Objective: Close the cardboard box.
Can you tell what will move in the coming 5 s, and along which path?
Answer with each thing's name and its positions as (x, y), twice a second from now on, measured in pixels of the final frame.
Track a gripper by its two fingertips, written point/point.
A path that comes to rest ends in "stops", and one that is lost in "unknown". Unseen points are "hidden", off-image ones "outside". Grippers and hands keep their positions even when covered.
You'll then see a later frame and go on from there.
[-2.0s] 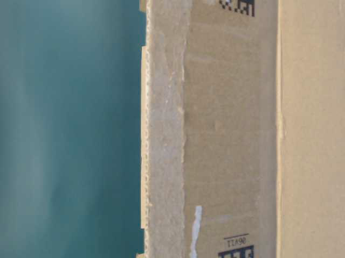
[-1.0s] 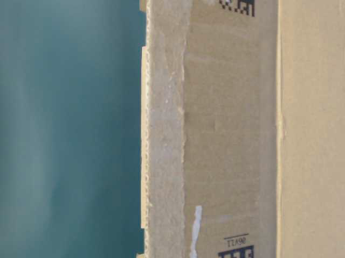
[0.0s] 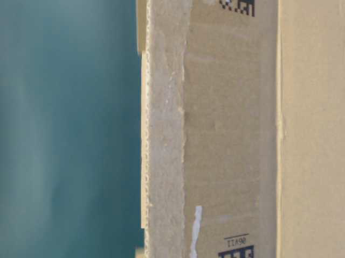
left gripper: outside outside outside outside outside (209, 122)/(209, 122) (214, 113)/(214, 113) (217, 108)/(217, 108) stops
right gripper: outside outside outside outside outside outside outside outside (141, 30)/(135, 31) outside (178, 16)/(170, 18)

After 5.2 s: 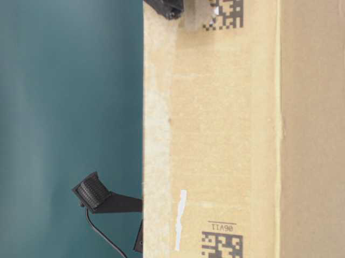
cardboard box: (246, 129) (264, 129) (267, 129) (265, 129) (261, 130) (261, 130) (259, 130) (256, 130) (257, 130) (267, 130) (277, 129)
left gripper: (217, 108)/(217, 108) (218, 106)/(212, 104) (219, 106)/(212, 104) (187, 113)/(180, 111) (152, 124)/(147, 122) (178, 130)/(174, 131) (175, 131)/(172, 131) (170, 129)/(167, 129) (180, 134)/(176, 133) (199, 140)/(196, 138) (218, 146)/(215, 143)
right gripper: (178, 16)/(170, 18) (220, 33)/(212, 35) (246, 39)/(238, 43) (246, 39)/(238, 43) (246, 39)/(238, 43) (246, 40)/(238, 44) (246, 40)/(238, 44) (246, 40)/(238, 44) (245, 41)/(237, 45) (236, 47)/(228, 50) (227, 52)/(219, 56)

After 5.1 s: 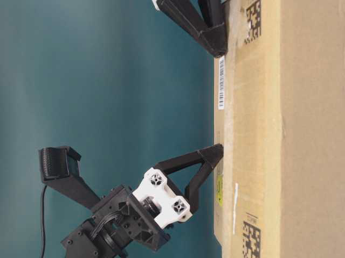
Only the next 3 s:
left gripper: (223, 147)/(220, 144) (222, 158)/(218, 154) (222, 170)/(216, 165) (211, 203)/(201, 197) (217, 221)/(205, 216) (229, 221)/(218, 216) (235, 221)/(224, 216)
right gripper: (225, 54)/(217, 58) (230, 56)/(222, 59) (234, 57)/(227, 61) stops

